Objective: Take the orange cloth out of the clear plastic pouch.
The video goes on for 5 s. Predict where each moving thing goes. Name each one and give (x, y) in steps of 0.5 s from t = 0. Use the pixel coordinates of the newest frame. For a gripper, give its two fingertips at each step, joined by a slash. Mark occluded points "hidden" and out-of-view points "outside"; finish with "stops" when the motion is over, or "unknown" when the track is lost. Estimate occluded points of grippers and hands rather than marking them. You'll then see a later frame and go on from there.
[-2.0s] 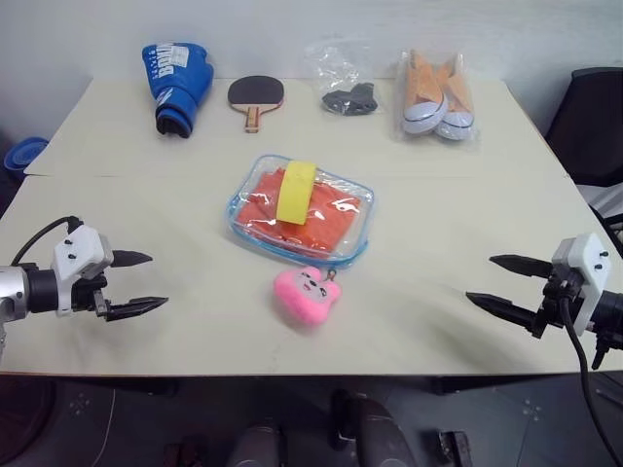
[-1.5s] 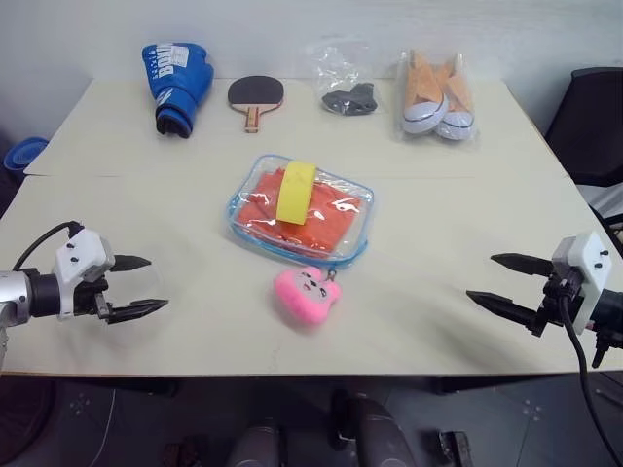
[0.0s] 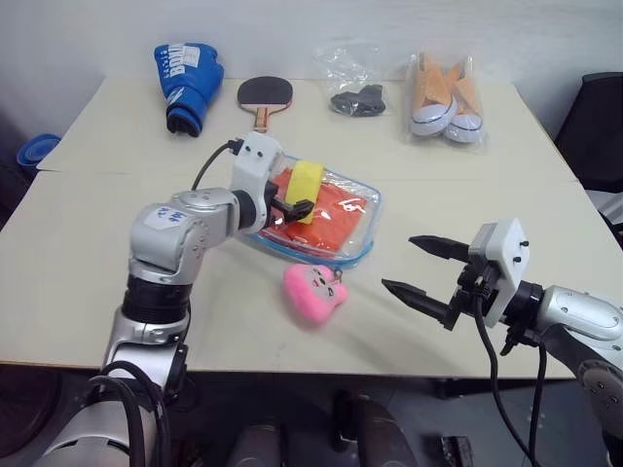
yellow foam block: (305, 192) (312, 189) (299, 173) (113, 199) (98, 214) (92, 220) (92, 220) hidden (92, 220) stops
clear plastic pouch with blue trim: (308, 211) (308, 211) (308, 211) (308, 211) (308, 211) (308, 211) (308, 211) (309, 212) (311, 213) (293, 234) (287, 231)
orange cloth: (304, 210) (304, 210) (304, 210) (304, 210) (304, 210) (304, 210) (304, 210) (305, 211) (306, 213) (287, 234) (281, 231)
pink plush keychain: (313, 293) (313, 293) (313, 293) (313, 293) (313, 293) (313, 293) (313, 293) (314, 293) (314, 292) (324, 309) (321, 316)
left gripper: (281, 185)/(314, 203) (306, 185)/(331, 199) (283, 175)/(305, 187) (101, 205)/(131, 209) (65, 220)/(104, 220) (91, 194)/(123, 209) (241, 178)/(240, 228) (255, 194)/(250, 230) (255, 210)/(250, 234) (256, 265)/(255, 274) (238, 250)/(240, 270)
right gripper: (408, 239)/(381, 280) (408, 235)/(380, 276) (404, 232)/(375, 274) (372, 234)/(351, 284) (367, 237)/(350, 287) (369, 239)/(352, 288) (378, 237)/(359, 285) (383, 237)/(361, 284) (388, 237)/(364, 283) (384, 244)/(361, 291) (376, 243)/(357, 291)

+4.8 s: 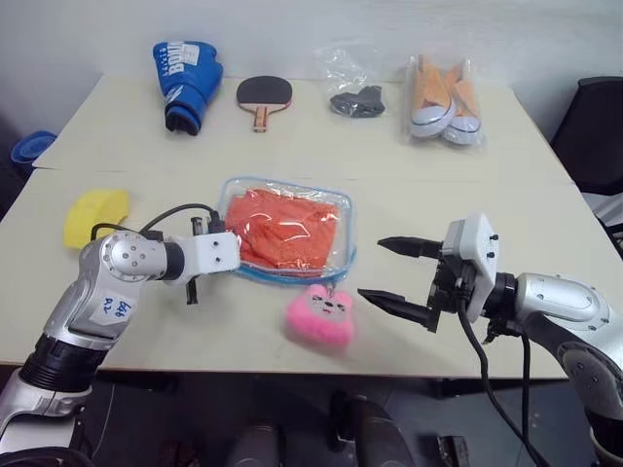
clear plastic pouch with blue trim: (287, 231) (287, 231) (287, 231) (287, 230) (284, 228) (281, 227) (301, 221) (297, 204) (306, 209) (320, 222) (324, 223)
orange cloth: (281, 231) (281, 231) (281, 231) (281, 230) (279, 229) (276, 228) (298, 221) (297, 203) (306, 209) (318, 222) (322, 222)
pink plush keychain: (321, 316) (321, 316) (321, 316) (320, 315) (312, 310) (304, 306) (274, 289) (247, 259) (270, 283) (305, 321) (305, 320)
left gripper: (239, 253)/(237, 263) (235, 245)/(244, 282) (295, 274)/(281, 316) (328, 304)/(299, 339) (311, 302)/(293, 324) (296, 299)/(287, 311) (266, 278)/(260, 292) (235, 247)/(237, 261) (258, 269)/(258, 286) (295, 306)/(290, 324) (296, 306)/(291, 323)
right gripper: (377, 242)/(357, 290) (375, 244)/(356, 292) (378, 247)/(362, 296) (374, 246)/(362, 291) (353, 243)/(349, 279) (335, 246)/(337, 266) (354, 268)/(355, 274) (363, 265)/(363, 270) (361, 260)/(360, 272) (357, 257)/(355, 276) (351, 261)/(350, 285)

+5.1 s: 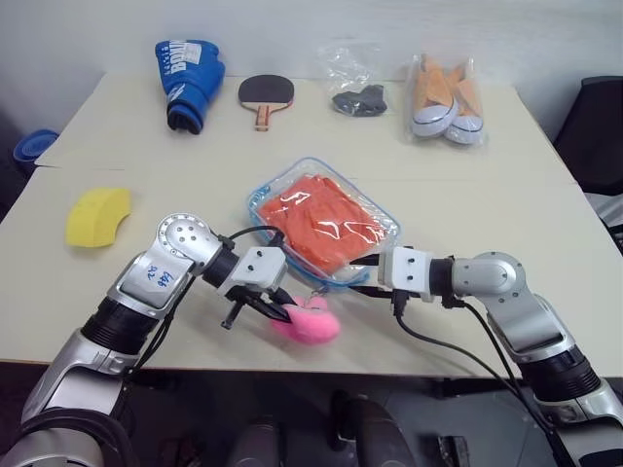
clear plastic pouch with blue trim: (324, 223) (324, 219) (342, 246) (359, 271) (346, 267) (343, 267) (347, 268) (344, 267) (348, 266) (363, 260) (381, 246)
orange cloth: (322, 222) (321, 219) (339, 246) (354, 270) (340, 268) (338, 266) (342, 267) (340, 266) (344, 265) (356, 264) (374, 249)
pink plush keychain: (307, 320) (307, 318) (265, 280) (219, 243) (210, 268) (215, 288) (219, 289) (216, 289) (220, 289) (236, 284) (264, 275)
left gripper: (298, 306)/(292, 323) (299, 305)/(293, 322) (253, 265)/(253, 282) (203, 229)/(208, 243) (192, 252)/(198, 271) (181, 270)/(188, 307) (257, 226)/(246, 274) (291, 239)/(271, 281) (286, 266)/(282, 271) (306, 248)/(307, 255) (334, 245)/(336, 252)
right gripper: (349, 263)/(348, 286) (340, 268)/(341, 276) (367, 305)/(369, 313) (395, 341)/(398, 346) (399, 316)/(398, 330) (421, 279)/(405, 334) (410, 256)/(391, 307) (408, 263)/(386, 310) (409, 260)/(385, 307) (394, 261)/(374, 313) (378, 263)/(365, 287)

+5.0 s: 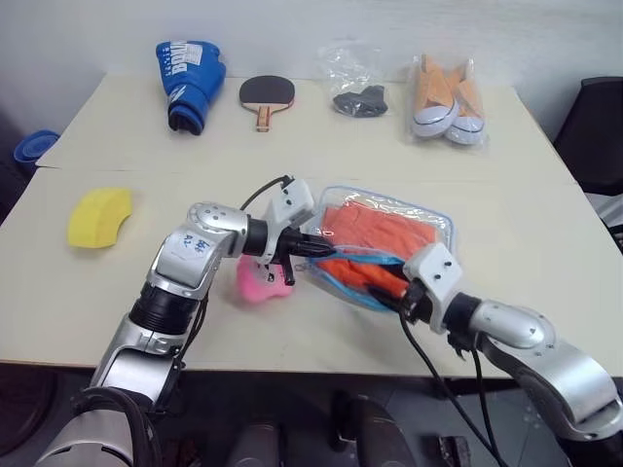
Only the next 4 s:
clear plastic pouch with blue trim: (381, 246) (385, 244) (384, 241) (383, 237) (384, 236) (396, 240) (380, 230) (333, 201) (346, 224)
orange cloth: (374, 249) (377, 246) (376, 243) (376, 240) (378, 240) (383, 260) (381, 305) (466, 269) (521, 258)
pink plush keychain: (264, 275) (267, 275) (268, 275) (272, 275) (275, 275) (280, 270) (280, 265) (289, 259) (295, 281)
left gripper: (334, 245)/(336, 252) (337, 245)/(339, 251) (340, 245)/(342, 251) (344, 244)/(346, 250) (346, 243)/(348, 249) (342, 226)/(344, 231) (317, 216)/(318, 221) (285, 207)/(285, 213) (297, 238)/(297, 243)
right gripper: (378, 263)/(365, 287) (375, 260)/(361, 282) (374, 258)/(364, 274) (370, 252)/(364, 260) (372, 258)/(369, 262) (379, 285)/(377, 289) (400, 324)/(399, 328) (488, 277)/(486, 281) (533, 271)/(528, 277)

